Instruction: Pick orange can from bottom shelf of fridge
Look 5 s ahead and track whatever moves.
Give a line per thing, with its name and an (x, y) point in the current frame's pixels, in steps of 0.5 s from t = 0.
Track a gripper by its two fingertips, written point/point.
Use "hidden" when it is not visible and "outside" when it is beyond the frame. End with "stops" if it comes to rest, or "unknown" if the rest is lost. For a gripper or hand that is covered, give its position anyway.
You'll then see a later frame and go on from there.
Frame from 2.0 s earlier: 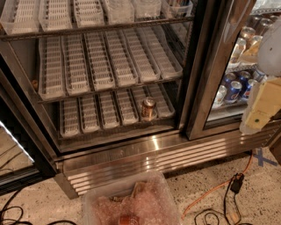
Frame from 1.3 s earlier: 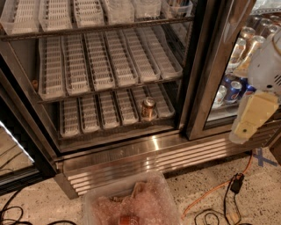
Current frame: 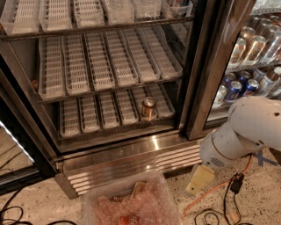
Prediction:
robot gripper: (188, 195)/(198, 142) (188, 196)/(202, 144) (181, 191)/(200, 142) (170, 182)/(193, 140) (159, 174)/(187, 138) (158, 172)/(186, 137) (151, 167)/(181, 134) (146, 160)/(175, 130) (140, 153)/(173, 126) (138, 147)/(171, 123) (135, 140)/(169, 118)

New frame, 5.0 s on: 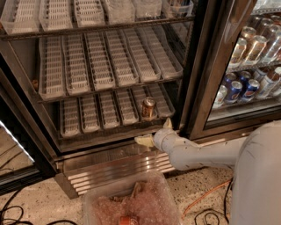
orange can: (148, 108) (148, 108) (148, 108) (148, 108) (148, 108) (147, 108) (145, 108) (143, 107) (144, 104) (145, 105) (148, 115)
robot gripper: (135, 140)/(169, 118) (132, 134)/(165, 115) (130, 129)/(164, 112) (130, 124)/(163, 109) (130, 119)/(163, 105) (127, 116)/(158, 104) (133, 111)/(154, 104) (135, 110)/(153, 103) (136, 108)/(153, 99) (138, 110)/(154, 100) (140, 121)/(157, 109)

